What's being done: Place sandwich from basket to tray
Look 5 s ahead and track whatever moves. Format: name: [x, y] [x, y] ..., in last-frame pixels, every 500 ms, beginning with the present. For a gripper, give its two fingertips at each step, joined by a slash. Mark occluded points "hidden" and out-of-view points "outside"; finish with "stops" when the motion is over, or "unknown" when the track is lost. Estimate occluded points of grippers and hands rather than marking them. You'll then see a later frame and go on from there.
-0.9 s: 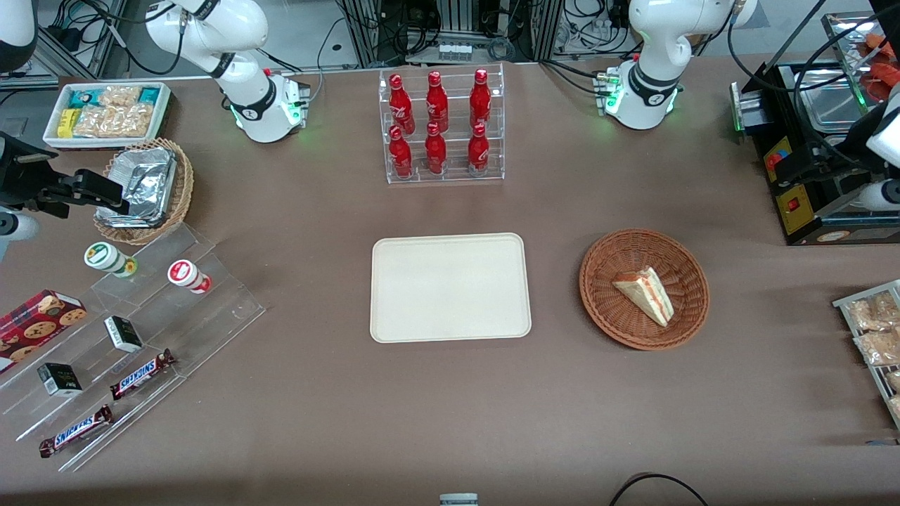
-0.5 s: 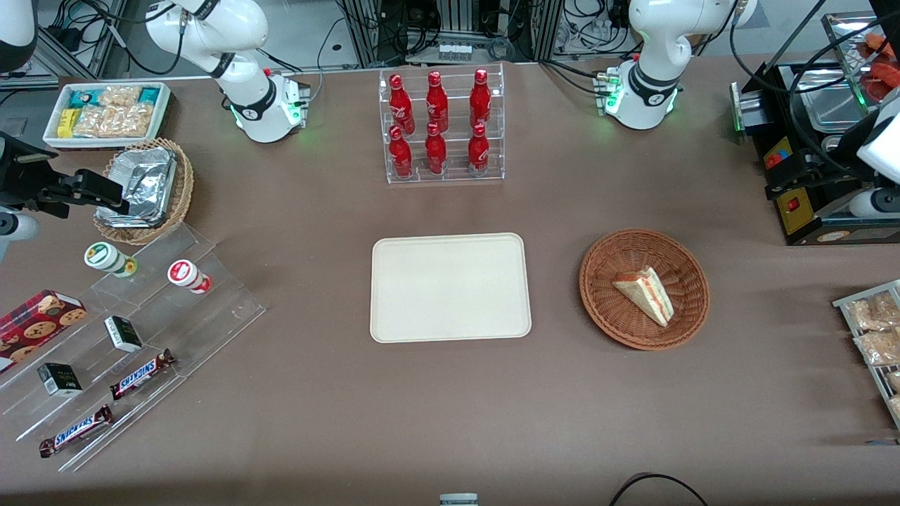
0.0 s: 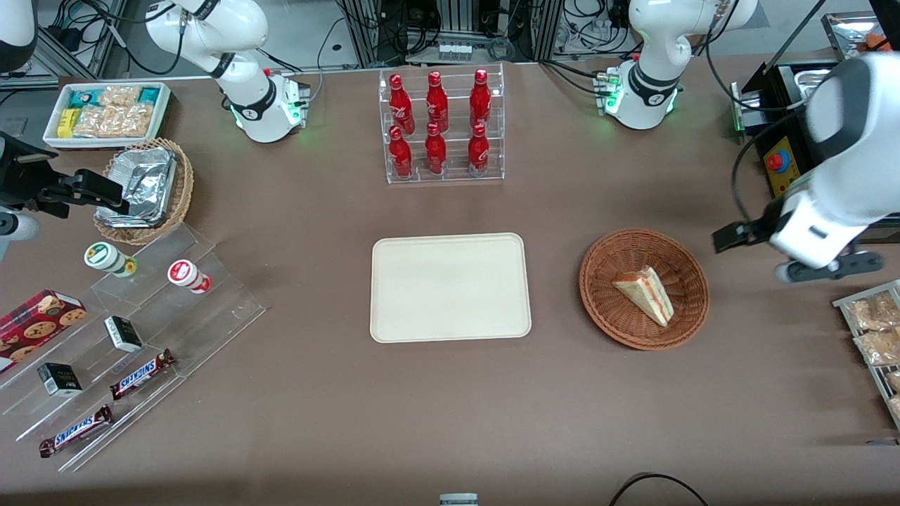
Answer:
triangular sandwich: [645, 294] [645, 294] [645, 294] [645, 294] [646, 293] [623, 288] [522, 281] [463, 282] [448, 282] stops
gripper: [718, 248]/[768, 240] [669, 287]/[699, 262] [641, 285]/[666, 259] [631, 291]/[654, 267] [642, 291]/[651, 282] [620, 269]/[626, 265] [515, 248]/[522, 246] [456, 257]/[462, 257] [446, 267]/[452, 267] [435, 271]/[459, 269] [463, 268]/[507, 255]

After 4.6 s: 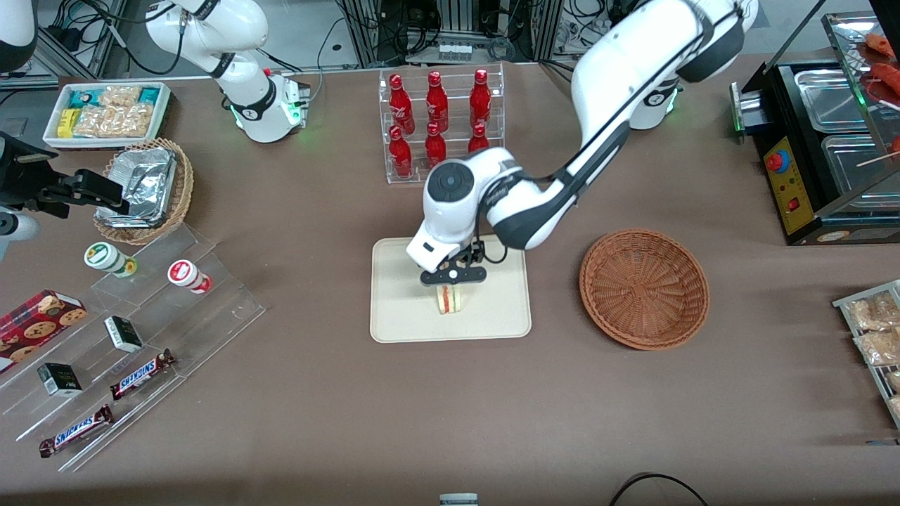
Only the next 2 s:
gripper: [434, 269]/[465, 267] [486, 270]/[530, 253] [578, 239]/[628, 220] [669, 209]/[725, 199] [762, 183]/[822, 177]

